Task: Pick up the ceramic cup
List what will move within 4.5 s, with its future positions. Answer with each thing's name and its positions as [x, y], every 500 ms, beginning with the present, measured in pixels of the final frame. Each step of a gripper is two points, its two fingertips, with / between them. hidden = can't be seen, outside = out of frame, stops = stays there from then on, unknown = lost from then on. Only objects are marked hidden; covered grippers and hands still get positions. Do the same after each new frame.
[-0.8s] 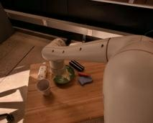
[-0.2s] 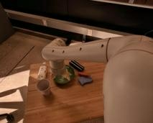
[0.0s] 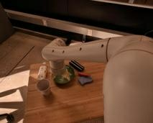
pale ceramic cup: [44, 87] [44, 87] [44, 87] [44, 87] [44, 87] [44, 87] [44, 87] [44, 86] [43, 85] [41, 82]
robot's right gripper: [54, 81]/[68, 80] [54, 81]/[68, 80] [54, 81]/[68, 80] [53, 81]/[68, 78] [42, 83]/[56, 75] [44, 82]/[57, 74] [45, 85]/[58, 79] [46, 88]/[57, 83] [49, 84]/[51, 84] [46, 80]/[47, 79]

